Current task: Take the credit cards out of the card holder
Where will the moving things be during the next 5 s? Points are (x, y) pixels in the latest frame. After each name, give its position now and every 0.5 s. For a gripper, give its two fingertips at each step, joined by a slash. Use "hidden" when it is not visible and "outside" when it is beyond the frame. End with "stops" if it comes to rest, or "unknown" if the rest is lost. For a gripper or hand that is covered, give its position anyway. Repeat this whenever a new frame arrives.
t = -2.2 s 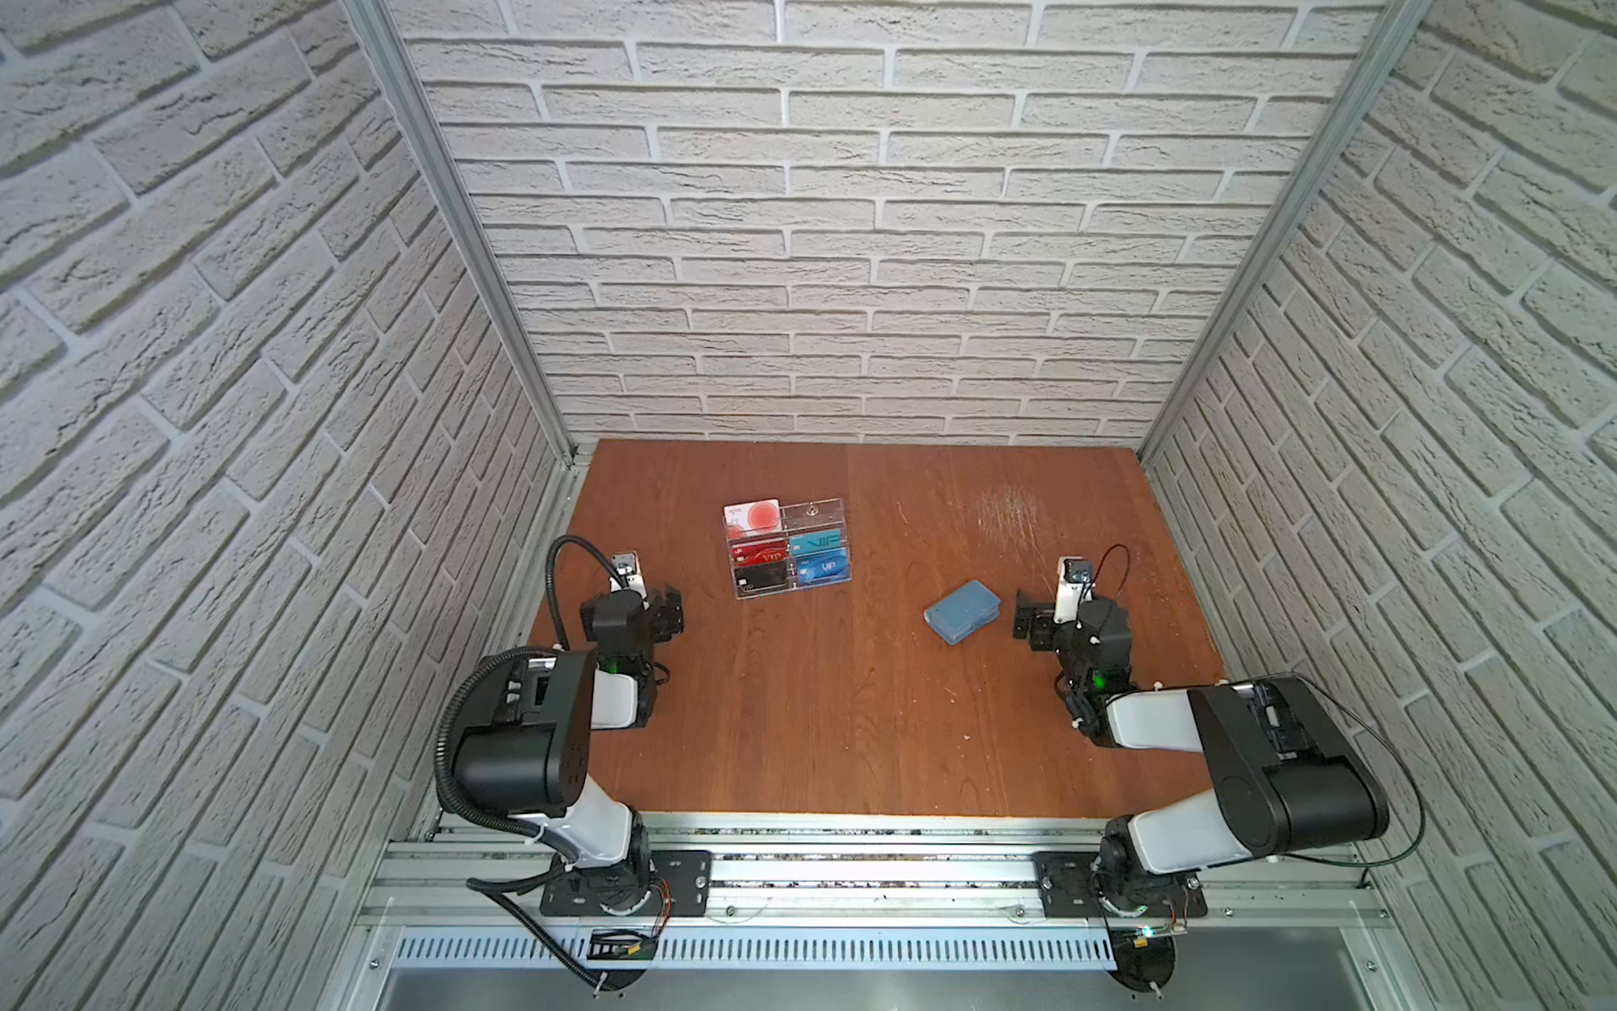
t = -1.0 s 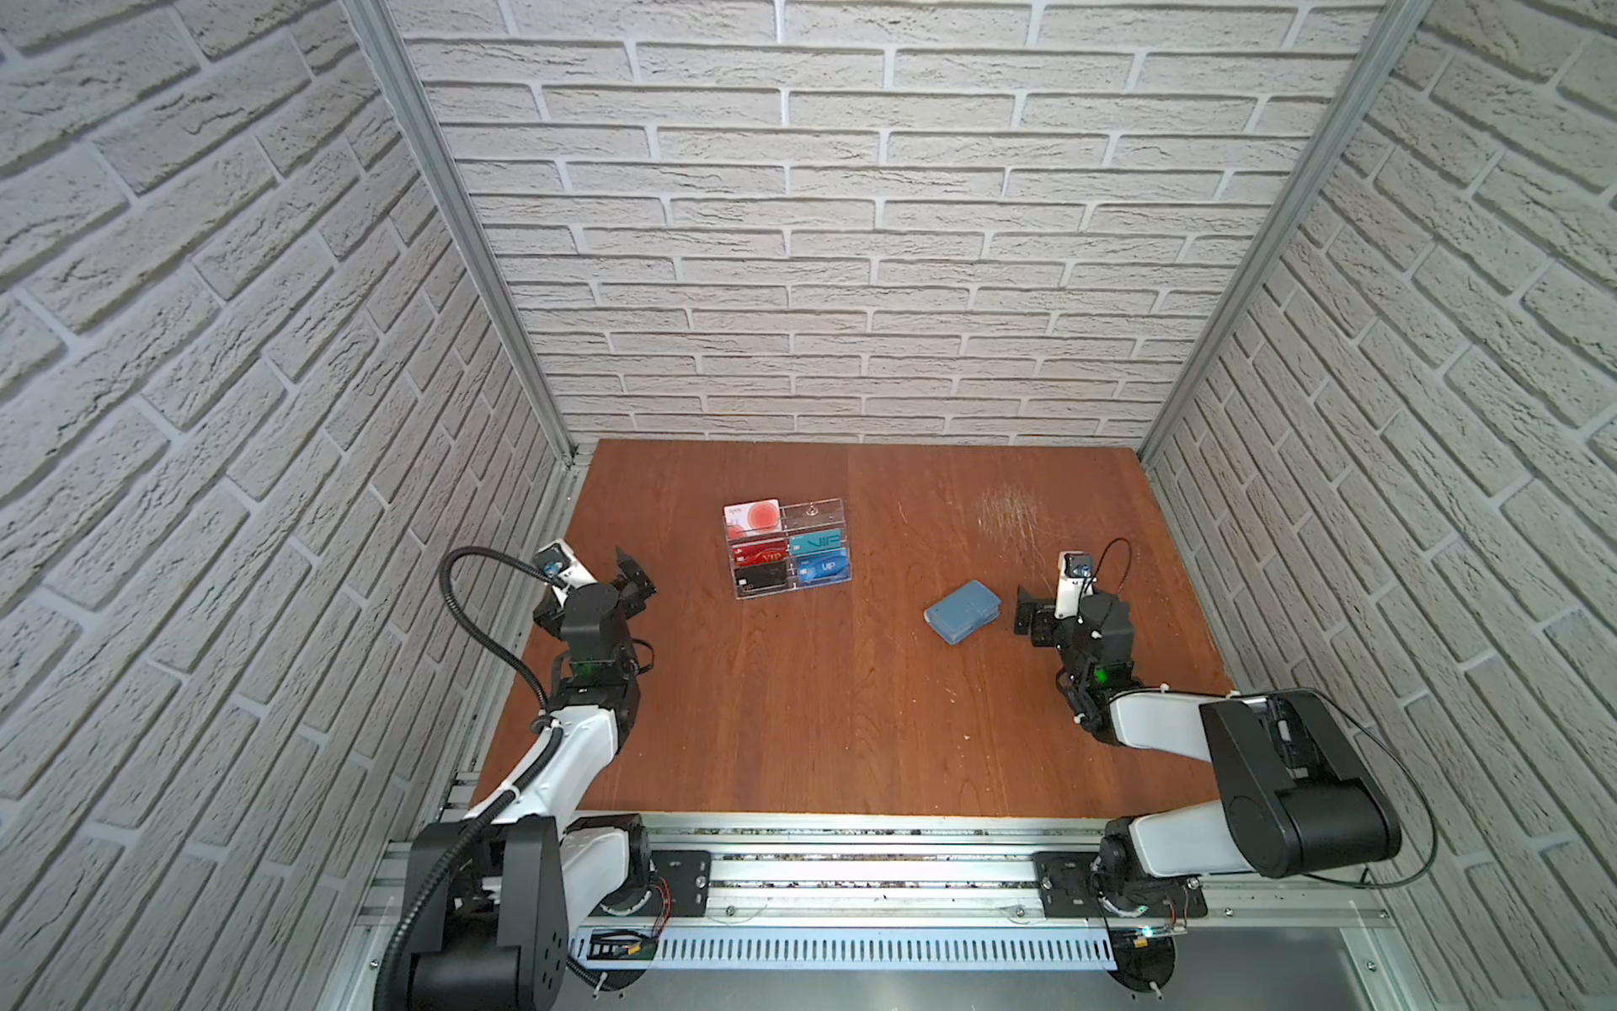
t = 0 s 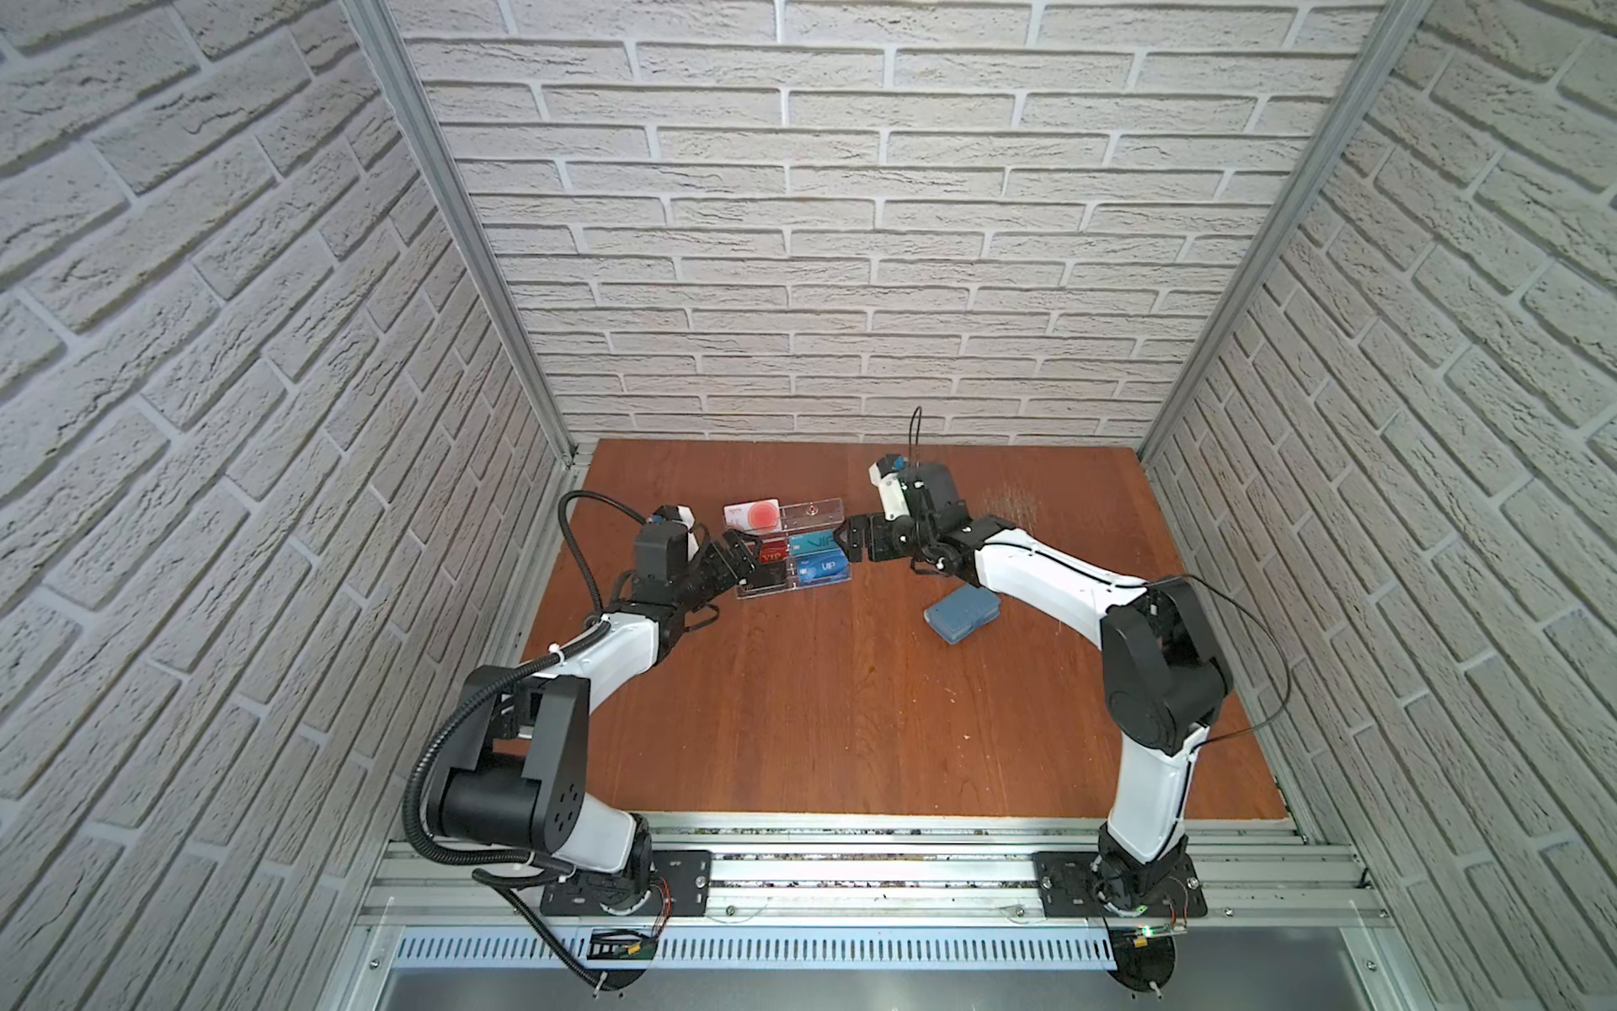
robot's left gripper: (723, 572)/(758, 541) (716, 556)/(750, 526) (729, 540)/(762, 513) (734, 543)/(767, 516) (726, 549)/(762, 523) (703, 565)/(744, 537) (767, 560)/(816, 546) (870, 575)/(921, 575) stops
robot's right gripper: (840, 529)/(888, 524) (817, 533)/(860, 526) (804, 529)/(845, 523) (800, 531)/(840, 527) (795, 552)/(837, 549) (816, 555)/(861, 553) (912, 573)/(965, 579) (961, 619)/(1008, 641) (940, 600)/(978, 626) (933, 584)/(959, 606) (944, 576)/(956, 584)

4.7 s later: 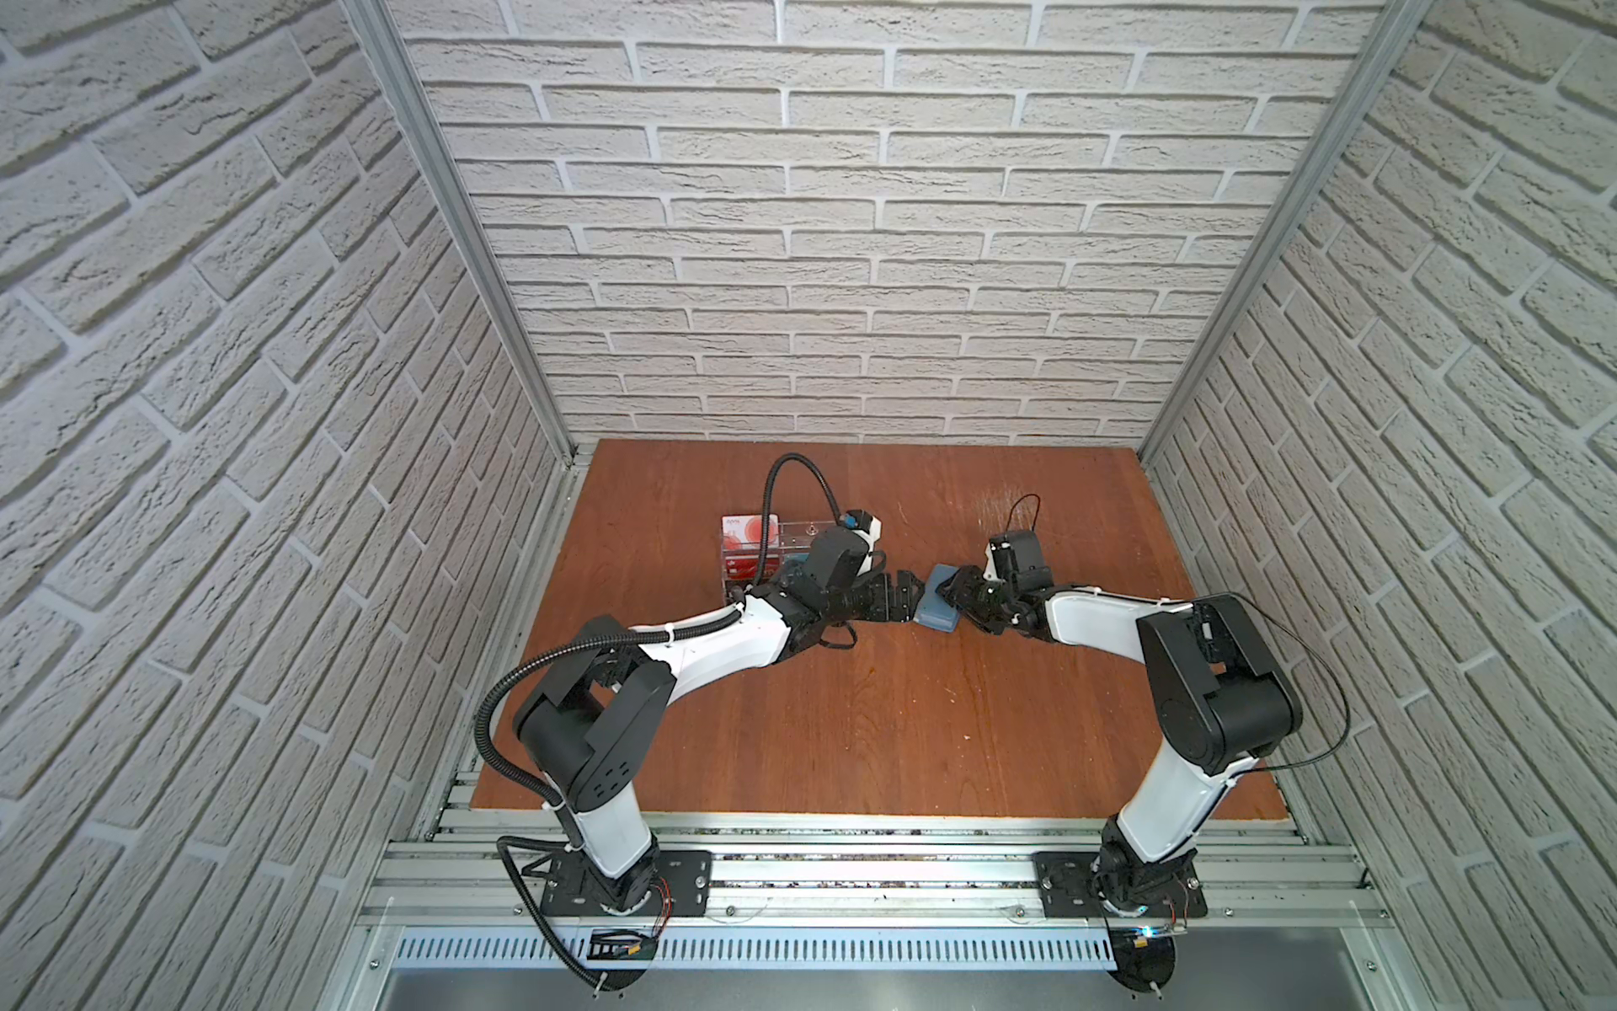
blue card holder wallet: (942, 599) (968, 585) (961, 603) (941, 618) (924, 622) stops
robot's left gripper: (873, 587)/(924, 586) (858, 578)/(909, 577) (830, 579)/(880, 572) (809, 578)/(858, 568) (801, 584)/(851, 572) (802, 597)/(850, 585) (855, 612)/(901, 601) (870, 618)/(912, 599) stops
robot's right gripper: (937, 585)/(957, 600) (961, 574)/(976, 580) (955, 579)/(972, 575) (929, 603)/(951, 596) (904, 609)/(938, 599) (893, 620)/(943, 610) (922, 611)/(967, 621) (921, 615)/(953, 628) (921, 611)/(944, 623) (920, 611)/(939, 622) (911, 612)/(927, 622)

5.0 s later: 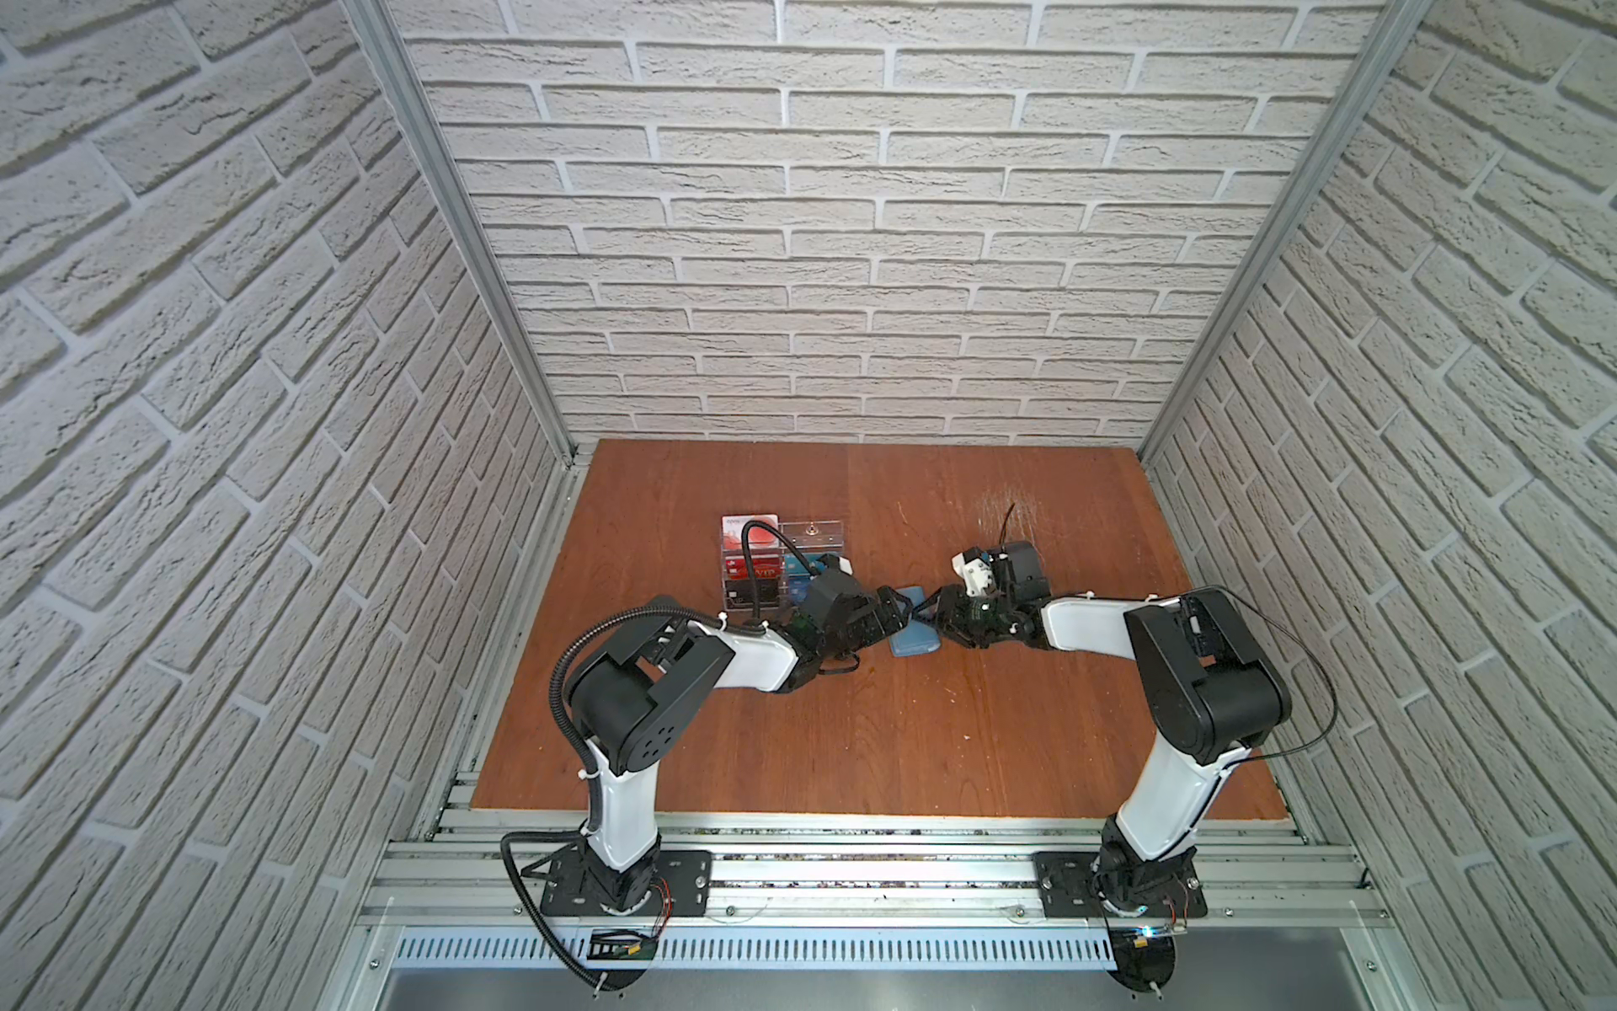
robot's left gripper: (872, 629)/(912, 604) (876, 623)/(912, 596) (875, 621)/(909, 592) (878, 617)/(912, 589) (881, 614)/(914, 585) (882, 608)/(912, 579) (886, 610)/(916, 580) (867, 615)/(899, 584) (870, 613)/(911, 587) (886, 610)/(925, 587) (907, 625)/(937, 609)

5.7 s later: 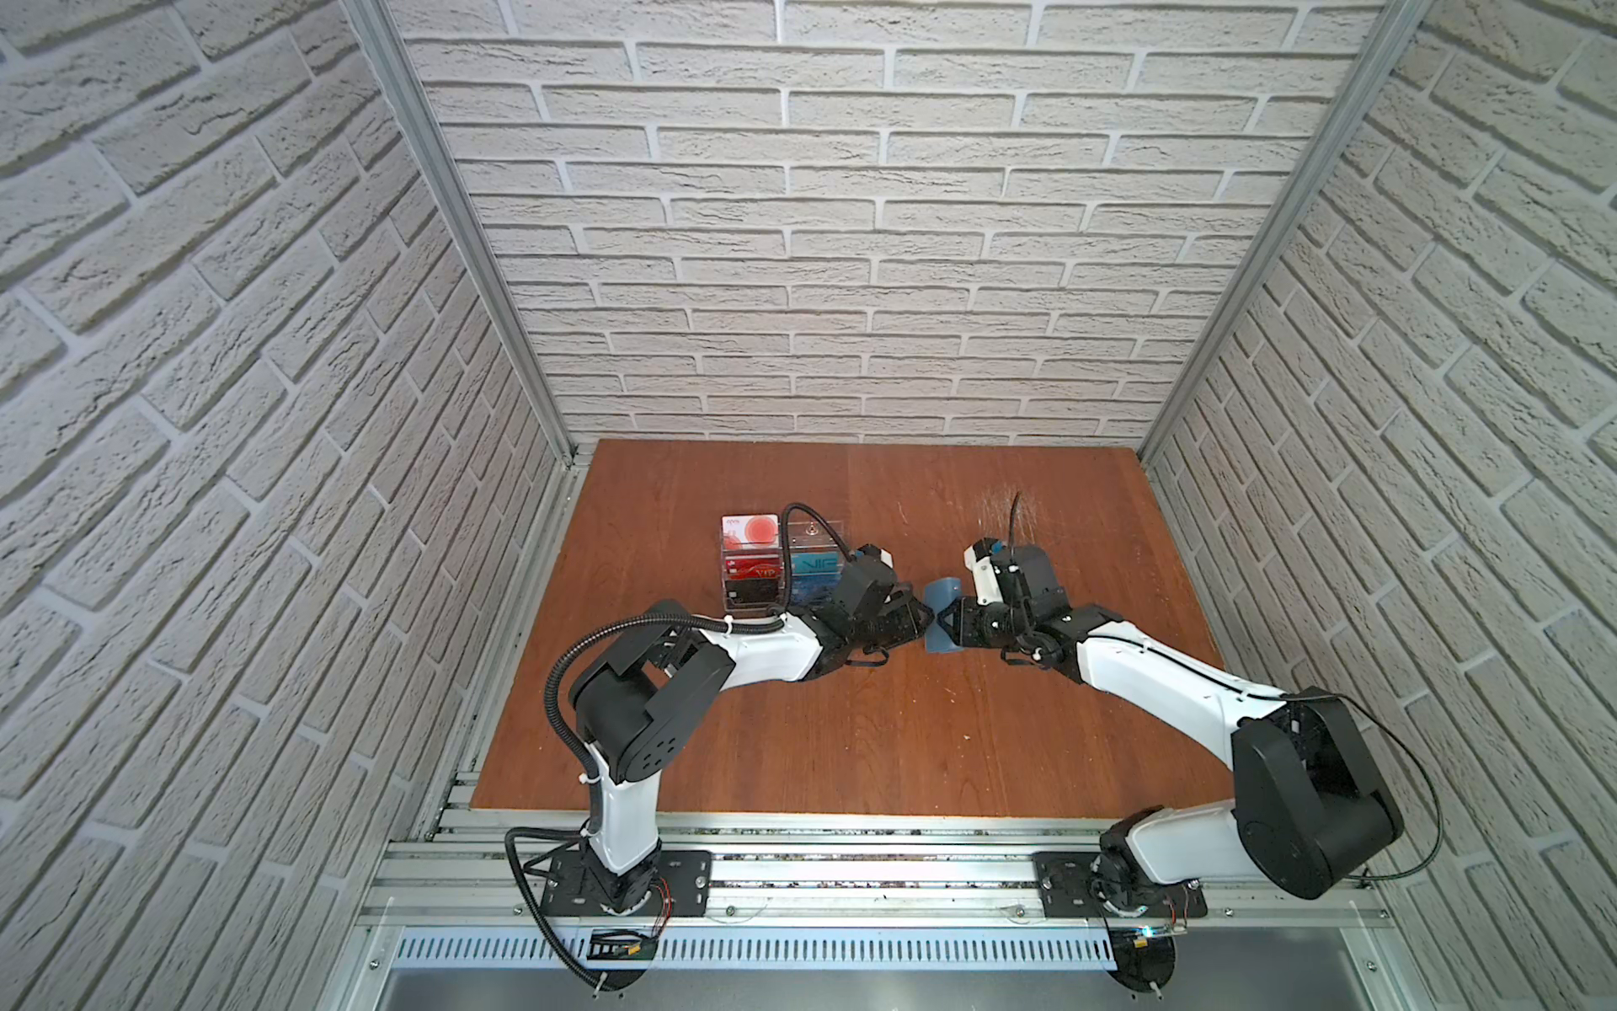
robot's left gripper: (919, 620)/(933, 613) (927, 615)/(930, 614) (927, 616)/(927, 616) (921, 619)/(921, 619) (914, 623)/(914, 623) (891, 631)/(891, 631) stops

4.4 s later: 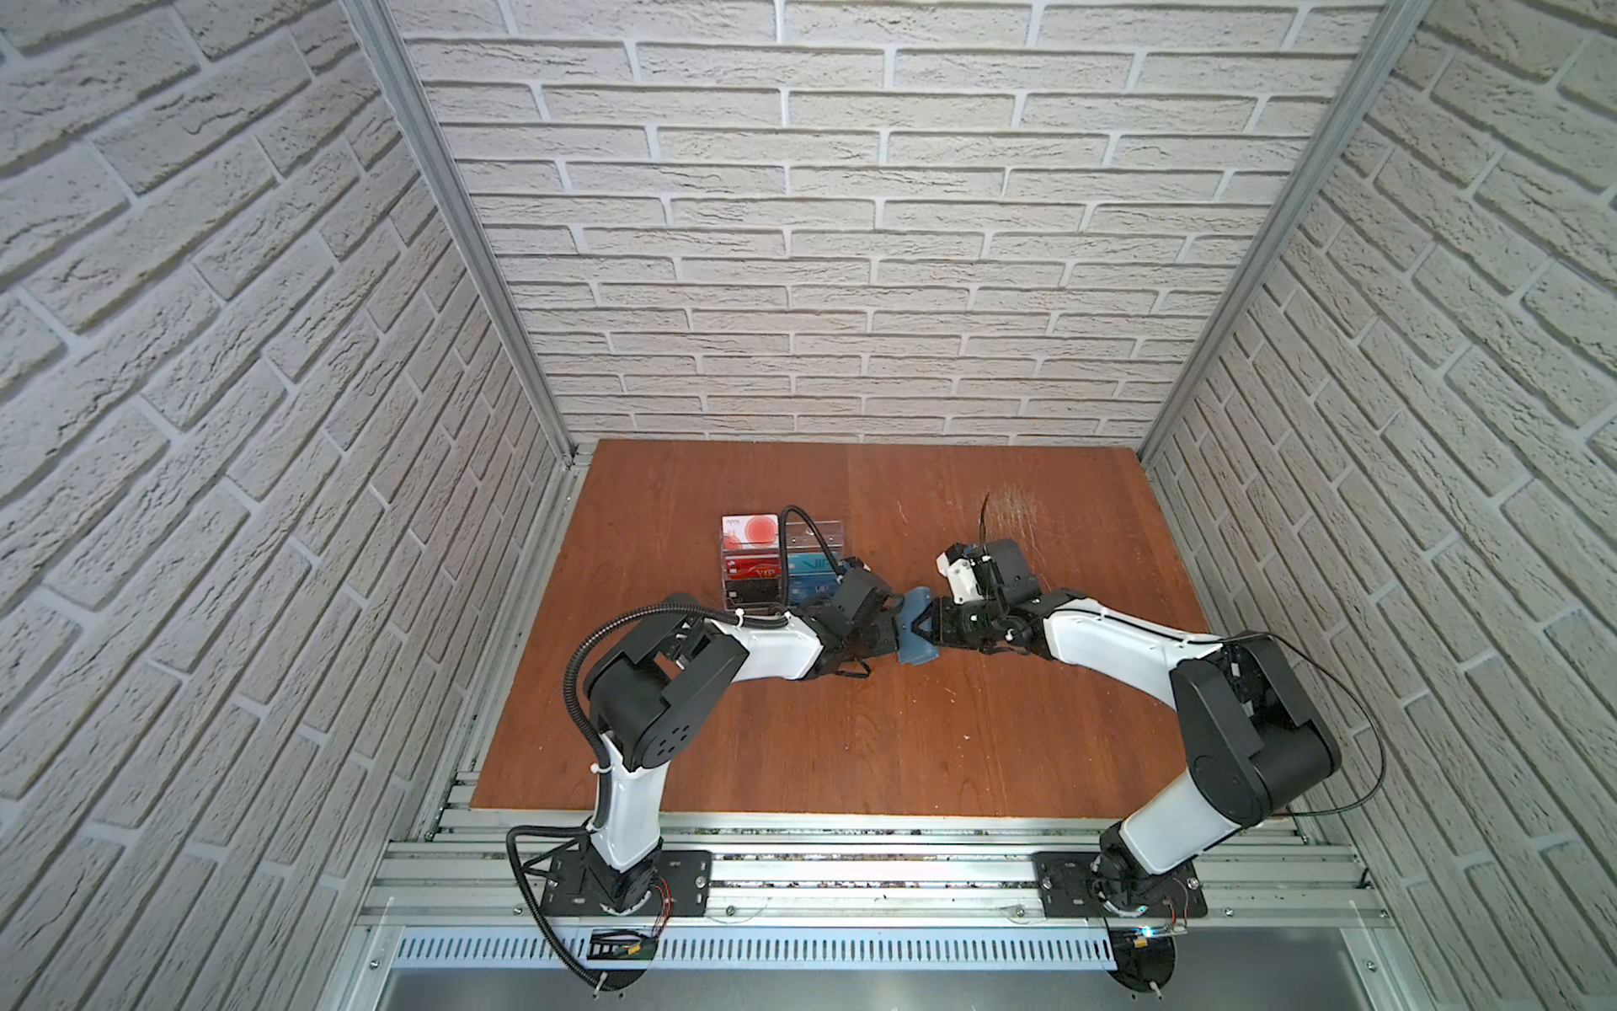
robot's left gripper: (889, 630)/(889, 630) (884, 626)/(885, 626) (877, 635)/(878, 635) (873, 640)/(873, 640) (871, 634)/(872, 634) (862, 639)/(863, 639) stops
robot's right gripper: (912, 624)/(925, 626) (910, 623)/(923, 625) (911, 626)/(935, 629) (912, 626)/(949, 628) (885, 625)/(932, 616) (884, 637)/(931, 626) (879, 641)/(926, 628) (884, 641)/(932, 628) (884, 635)/(933, 622) (895, 629)/(944, 619) (907, 620)/(957, 612)

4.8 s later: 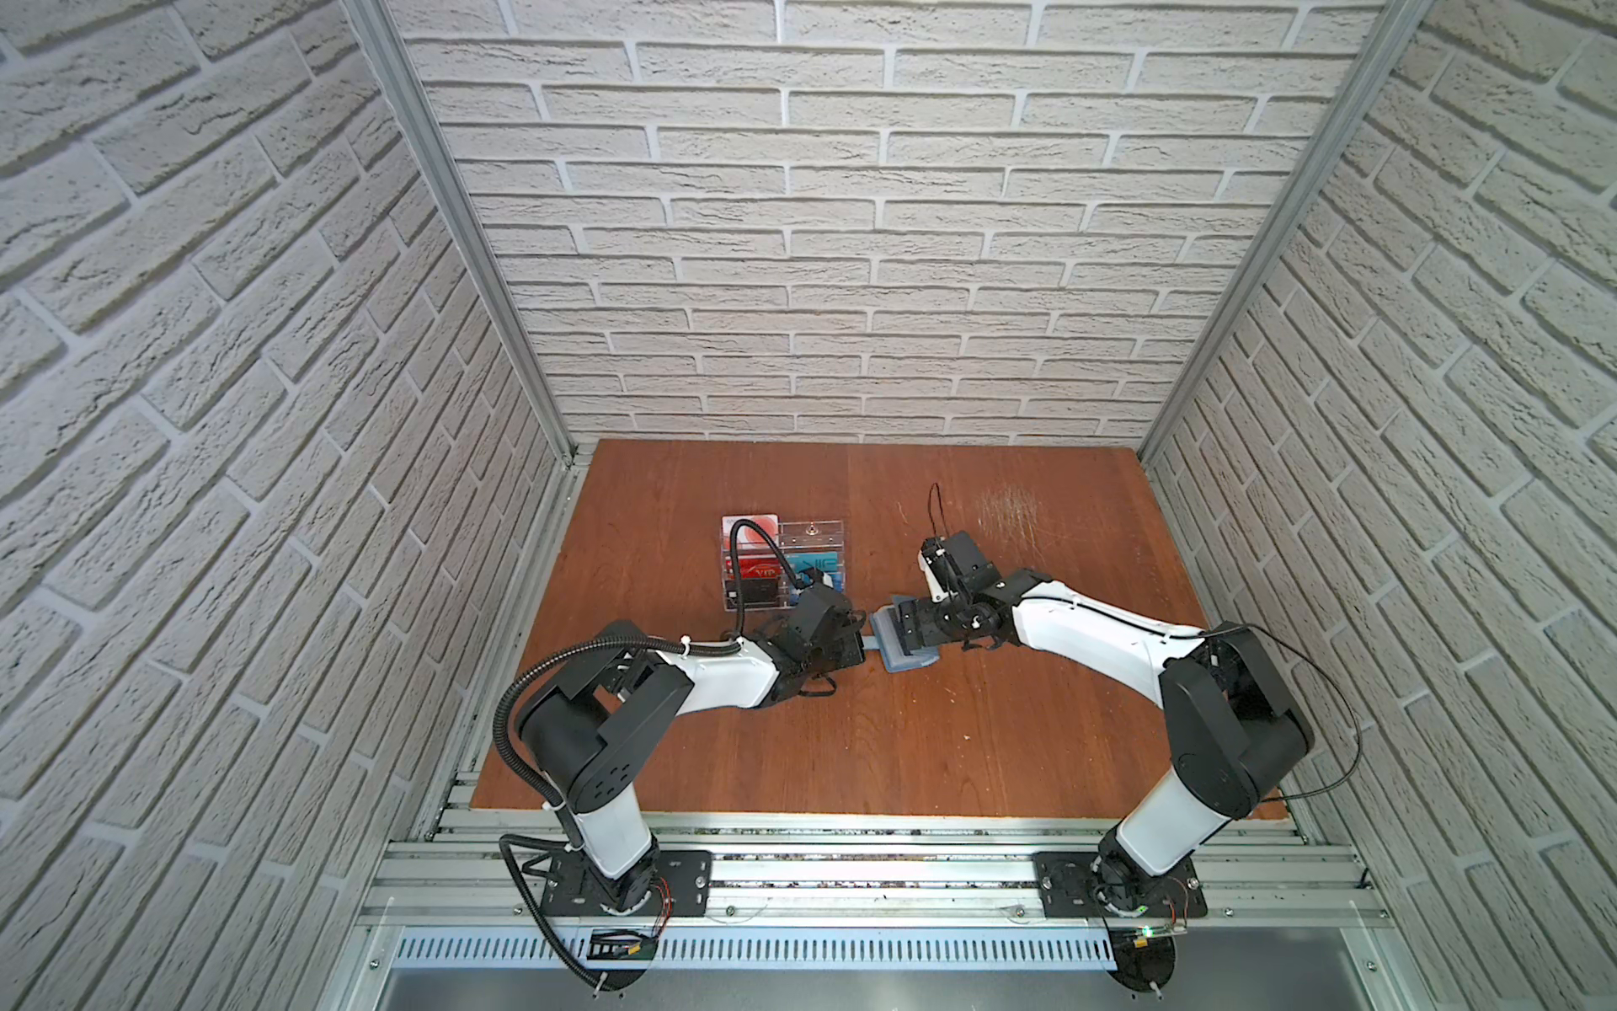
robot's left gripper: (855, 637)/(855, 637) (852, 639)/(853, 639) (850, 642)/(851, 641) (845, 642)/(846, 642) (841, 642)/(842, 642) (841, 642)/(842, 642) (841, 642)/(842, 641) (840, 641)/(841, 640) (839, 641)/(840, 641) (832, 629)/(845, 623) (862, 607)/(871, 600)
robot's right gripper: (903, 623)/(952, 615) (915, 618)/(964, 612) (931, 613)/(976, 611) (949, 622)/(981, 622) (952, 618)/(983, 618) (932, 609)/(960, 604) (903, 608)/(929, 602) (881, 628)/(903, 621) (913, 618)/(923, 615) stops

